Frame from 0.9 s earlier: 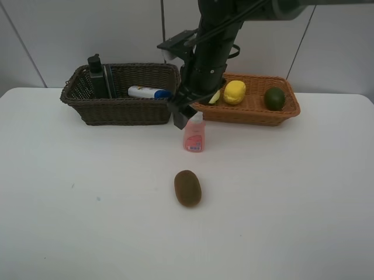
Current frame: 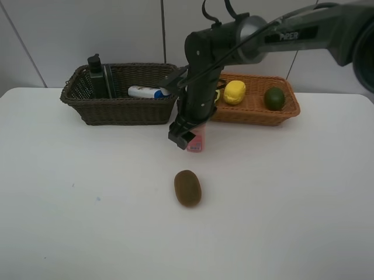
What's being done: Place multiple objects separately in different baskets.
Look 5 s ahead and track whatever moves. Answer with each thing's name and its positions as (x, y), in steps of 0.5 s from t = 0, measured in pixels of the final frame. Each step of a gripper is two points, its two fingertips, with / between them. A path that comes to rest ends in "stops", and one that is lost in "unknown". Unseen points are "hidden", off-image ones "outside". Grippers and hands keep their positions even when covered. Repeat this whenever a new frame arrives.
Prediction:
pink bottle: (195, 133) (185, 101) (169, 64) hidden (157, 93) stops
brown kiwi: (188, 188) (188, 188) (188, 188) (188, 188) (188, 188) (188, 188) (188, 188) (188, 188) (188, 188) (190, 171) (227, 114)
white bottle with blue cap: (149, 93) (149, 93) (149, 93) (146, 94) (137, 96) stops
black robot gripper: (183, 148)/(200, 134) (175, 108)/(192, 100) (153, 61)/(167, 59) (131, 51)/(138, 50) (145, 79)/(145, 67) (163, 114)/(193, 105) (169, 147)/(208, 138) (166, 177)/(205, 169) (167, 197)/(202, 189) (174, 182)/(204, 173) (213, 120)/(239, 115)

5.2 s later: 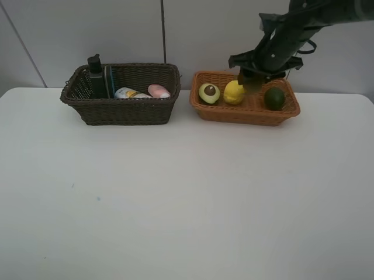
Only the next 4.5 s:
brown kiwi: (252, 82) (263, 84) (255, 93) stops
black robot gripper: (240, 84)/(264, 82) (270, 69)/(297, 73) (305, 53)/(342, 58) (349, 60)/(373, 65) outside outside outside outside outside outside

